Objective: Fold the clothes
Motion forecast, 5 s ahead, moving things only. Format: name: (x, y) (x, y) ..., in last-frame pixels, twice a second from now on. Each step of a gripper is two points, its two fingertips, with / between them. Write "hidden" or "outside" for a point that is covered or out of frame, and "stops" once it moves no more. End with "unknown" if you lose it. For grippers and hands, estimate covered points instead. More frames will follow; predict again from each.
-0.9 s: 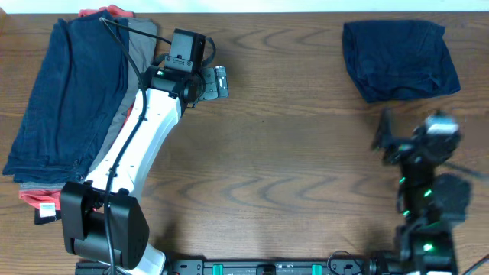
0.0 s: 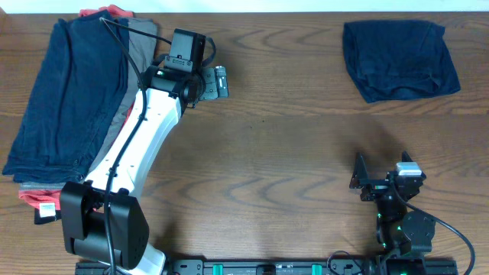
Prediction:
robot's left gripper: (185, 88)/(222, 83) (185, 88)/(222, 83) (183, 95)/(220, 90) (166, 76)/(205, 85) (145, 140)/(184, 146) (145, 153)/(184, 159) (135, 152)/(175, 155) (129, 155)/(170, 154) stops

